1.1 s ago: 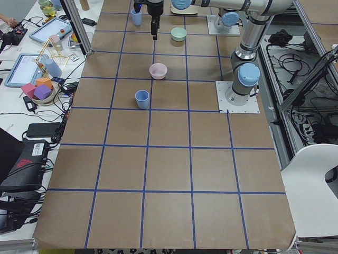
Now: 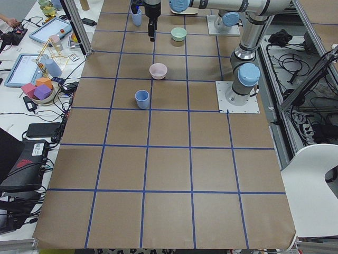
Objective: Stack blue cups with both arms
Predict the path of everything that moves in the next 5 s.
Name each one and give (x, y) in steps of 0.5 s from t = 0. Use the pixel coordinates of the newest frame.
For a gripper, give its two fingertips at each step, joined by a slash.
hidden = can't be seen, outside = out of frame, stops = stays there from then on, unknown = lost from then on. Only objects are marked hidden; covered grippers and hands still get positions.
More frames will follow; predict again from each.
blue cup: (142, 99) (142, 99) (142, 99) (142, 99) (137, 95) (128, 80) (124, 58) (125, 52) (127, 46) stops
blue cup: (137, 17) hidden hidden (137, 17) (137, 17) (137, 17) hidden hidden hidden hidden (129, 16)
left gripper: outside outside outside (136, 11)/(136, 8) (136, 12)/(136, 10) (136, 14)/(136, 12) (136, 13)/(136, 12) (135, 12)/(135, 11) (135, 10)/(135, 9) (132, 10)/(132, 9) (129, 12)/(129, 11)
right gripper: (152, 42)/(152, 39) (136, 66)/(136, 63) (136, 80)/(136, 77) (139, 91)/(139, 88) (135, 92)/(135, 90) (128, 76)/(128, 74) (123, 54)/(123, 53) (125, 48)/(125, 46) (128, 42)/(128, 40) (140, 37)/(140, 34) (150, 34)/(150, 31)

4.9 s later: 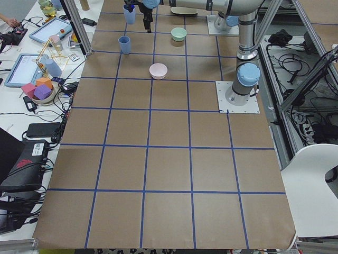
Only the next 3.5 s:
blue cup: (129, 14) (128, 20) (126, 26) (125, 33) (124, 39) stops
left gripper: (129, 11)/(129, 10) (128, 16)/(128, 15) (126, 22)/(126, 21) (126, 27)/(126, 25) (126, 29)/(126, 26) (125, 23)/(125, 20) (133, 6)/(133, 4) outside
right gripper: (149, 33)/(148, 30) (153, 36)/(153, 33) (157, 40)/(157, 37) (159, 42)/(160, 39) stops

